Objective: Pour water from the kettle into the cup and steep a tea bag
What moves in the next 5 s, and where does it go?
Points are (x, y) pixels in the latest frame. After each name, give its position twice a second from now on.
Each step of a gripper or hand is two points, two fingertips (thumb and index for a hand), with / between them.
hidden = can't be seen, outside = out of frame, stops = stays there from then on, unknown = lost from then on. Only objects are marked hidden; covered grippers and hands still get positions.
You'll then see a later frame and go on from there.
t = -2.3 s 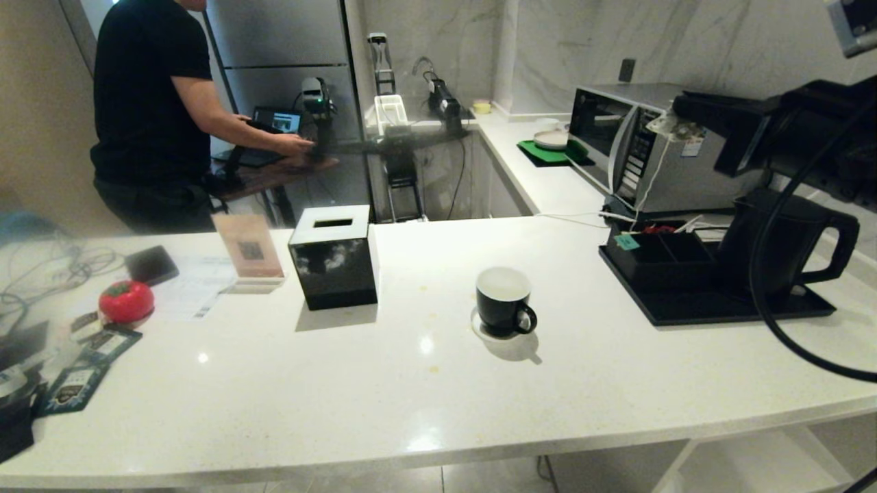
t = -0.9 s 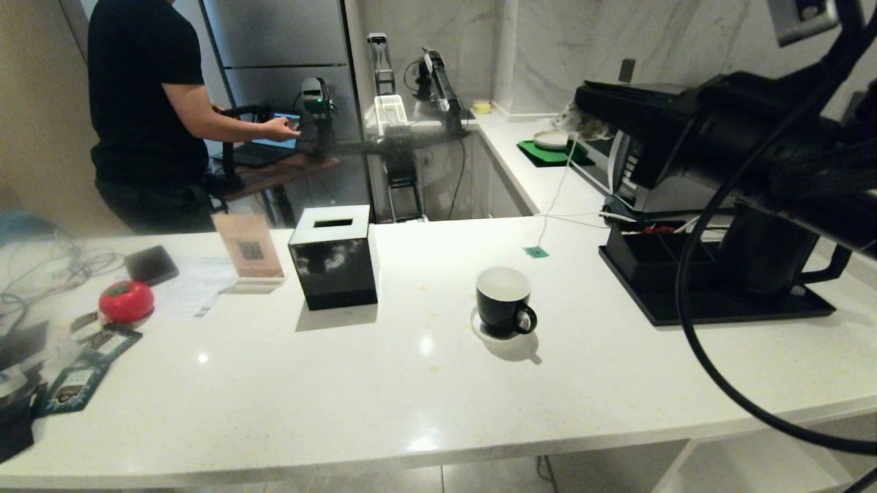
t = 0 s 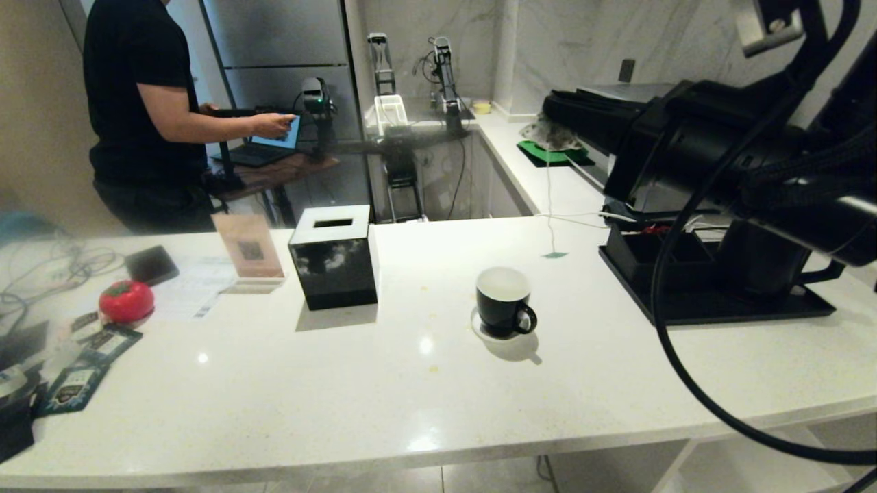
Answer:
tea bag with green tag: (551, 133) (549, 138) (547, 141) (549, 133) (545, 124) (521, 110) (497, 96) (468, 82) (451, 84) (443, 93) (444, 99)
hand on the right: (292, 116)/(290, 126) (295, 124)/(293, 133) (297, 130)/(295, 138) (298, 132)/(295, 139) (297, 130)/(295, 137) (291, 118)/(290, 126) (285, 106)/(285, 115) (281, 101)/(282, 110) (262, 97)/(266, 103) (235, 91)/(244, 92) (197, 100)/(207, 103)
robot's left gripper: outside outside outside outside (10, 462)/(12, 462) (88, 380)/(90, 380) (193, 335)/(195, 336) (304, 254)/(305, 255) (398, 253)/(399, 254) (403, 260)/(433, 273) (402, 263)/(452, 288)
robot's right gripper: (548, 100)/(550, 99) (543, 106)/(545, 104) (544, 110)/(546, 109) (546, 109)/(548, 108) (548, 82)/(550, 81) (535, 45)/(538, 44) (502, 53)/(505, 52) (474, 41)/(477, 40) (435, 30)/(438, 29) (434, 46)/(437, 45) (436, 53)/(439, 53)

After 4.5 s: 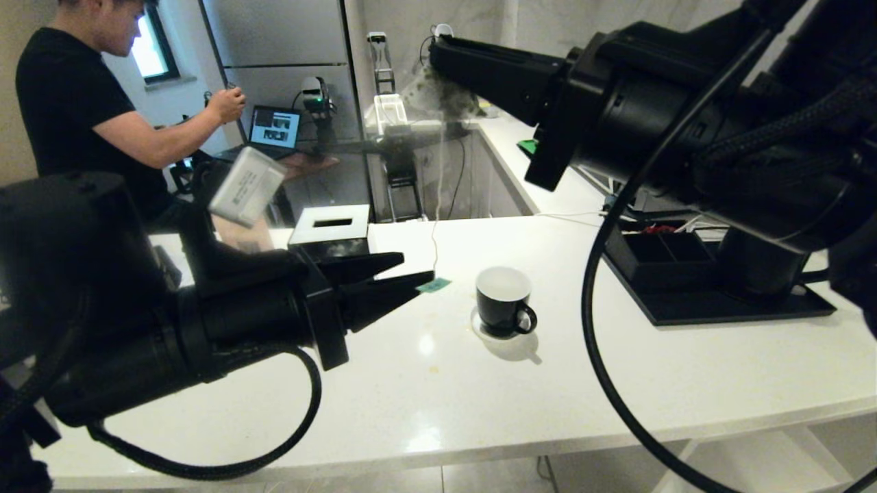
tea bag with green tag: (443, 93) (444, 99) (445, 99) (442, 104) (440, 106) (442, 105) (442, 105) (441, 107) (441, 109) (441, 112) (446, 125)
hand on the right: (233, 90)/(243, 92) (197, 101)/(207, 103) (199, 110)/(210, 112) (213, 123)/(226, 126) (220, 137)/(234, 141) (215, 151)/(231, 157) (212, 159)/(229, 167) outside outside outside outside
hand on the left: outside outside outside outside outside outside (169, 168)/(183, 167) (169, 167)/(183, 162) (183, 152)/(194, 146) (215, 137)/(228, 127) (218, 137)/(229, 128)
robot's left gripper: (403, 259)/(436, 274) (401, 263)/(452, 290) (402, 263)/(459, 299) (416, 247)/(479, 285) (429, 236)/(496, 283) (439, 249)/(507, 305) (444, 252)/(513, 310) (450, 255)/(506, 303) (476, 276)/(478, 278) stops
robot's right gripper: (435, 48)/(438, 47) (436, 54)/(439, 53) (435, 53)/(438, 52) (434, 62)/(437, 60) (434, 65)/(437, 64) (435, 61)/(438, 60) (435, 60)/(437, 59) (434, 64)/(437, 63) (434, 65)/(437, 64) (434, 67)/(437, 65) (436, 81)/(438, 80)

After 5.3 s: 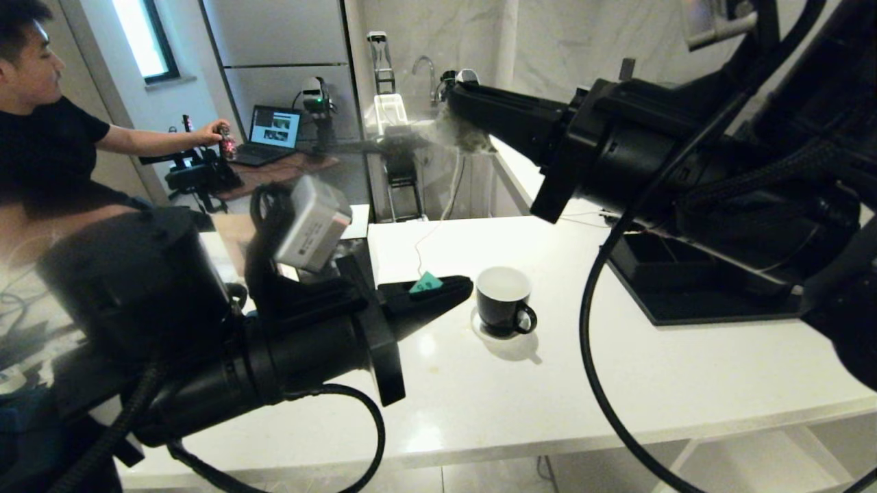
tea bag with green tag: (455, 131) (484, 152) (503, 188) (510, 231) (511, 252) (515, 272) (512, 282) (504, 287) (478, 326) (432, 355) (371, 344)
hand on the left: (219, 137)/(229, 127) (115, 95)/(98, 83) (90, 95)/(75, 81) (155, 205)/(165, 207) (163, 204)/(174, 208) (165, 204)/(176, 207) (166, 204)/(178, 208) outside outside outside outside
robot's left gripper: (472, 283)/(473, 284) (467, 282)/(468, 283) (464, 283)/(466, 285) (461, 287)/(463, 288) (461, 286)/(463, 288) (462, 283)/(464, 284) (466, 274)/(468, 275) (468, 247)/(470, 248) (464, 244)/(466, 245) stops
robot's right gripper: (455, 90)/(457, 89) (481, 115)/(483, 114) (498, 154)/(500, 153) (507, 204)/(508, 202) (507, 222)/(508, 220) (511, 241)/(513, 239) (508, 251)/(510, 249) (504, 253)/(506, 252) (495, 264)/(515, 241) (491, 255)/(529, 215) (568, 227)/(613, 200)

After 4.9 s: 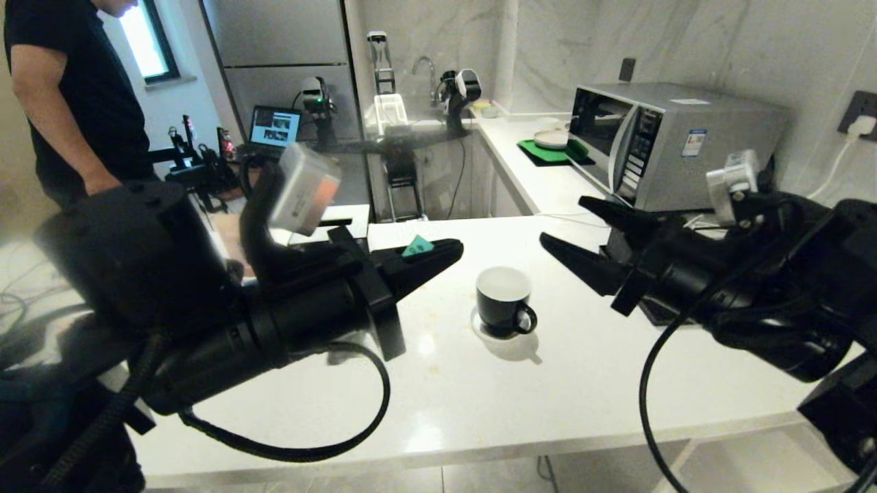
tea bag with green tag: (338, 349) (459, 331) (463, 333) (459, 337) (420, 349) (398, 343) (422, 343) (394, 356) (416, 340) (380, 375) (366, 378)
hand on the right: outside outside outside outside (121, 126)/(115, 136) (150, 114)/(148, 125) (180, 110)/(183, 118) (204, 115)/(208, 122) (192, 105)/(191, 113) outside outside
robot's left gripper: (461, 246)/(463, 247) (457, 243)/(459, 244) (455, 242)/(456, 243) (450, 240)/(452, 241) (441, 247)/(443, 248) (435, 256)/(437, 257) (427, 254)/(428, 255) (422, 253)/(424, 254) (421, 256)/(422, 256) (416, 265)/(418, 266) (404, 272)/(406, 273)
robot's right gripper: (542, 230)/(586, 199) (634, 217)/(694, 202) (672, 215)/(713, 207) (714, 231)/(716, 231) (747, 283)/(749, 282) (809, 304)/(811, 304) outside outside outside outside outside

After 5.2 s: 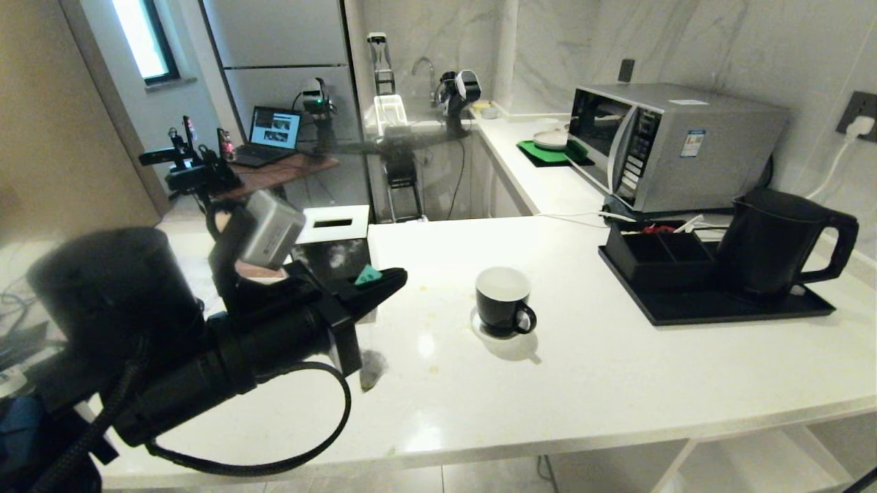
tea bag with green tag: (370, 368) (403, 332) (393, 345) (380, 359) (387, 345) (393, 341) (424, 304) (456, 268) (487, 249) (506, 254) (510, 273)
robot's left gripper: (404, 274)/(405, 275) (404, 276)/(406, 277) (406, 268)/(407, 268) (404, 258)/(406, 259) (412, 239)/(413, 240) (440, 205)/(442, 206) (463, 198)/(465, 198) (478, 183)/(480, 183) (511, 175)/(513, 176) (541, 177)/(543, 178) (550, 201)/(552, 202)

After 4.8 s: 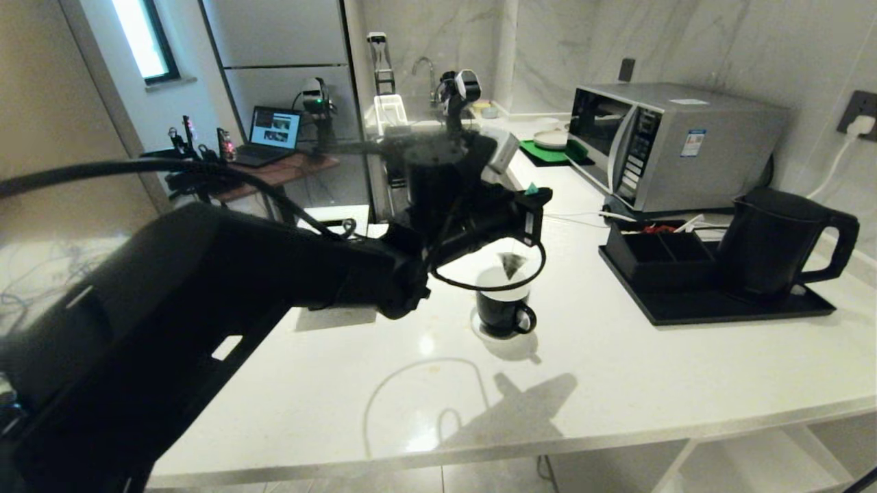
tea bag with green tag: (511, 264) (507, 285) (511, 287) (514, 289) (510, 296) (510, 299) (511, 297) (513, 288) (516, 279) (516, 272) (518, 283)
robot's left gripper: (549, 192)/(551, 192) (552, 212)/(554, 212) (553, 215)/(555, 216) (556, 225)/(557, 226) (551, 242)/(553, 242) (549, 254)/(551, 254) (549, 252)/(550, 252) (551, 229)/(553, 230) (553, 202)/(555, 203) (552, 192)/(553, 192) (551, 204)/(552, 204)

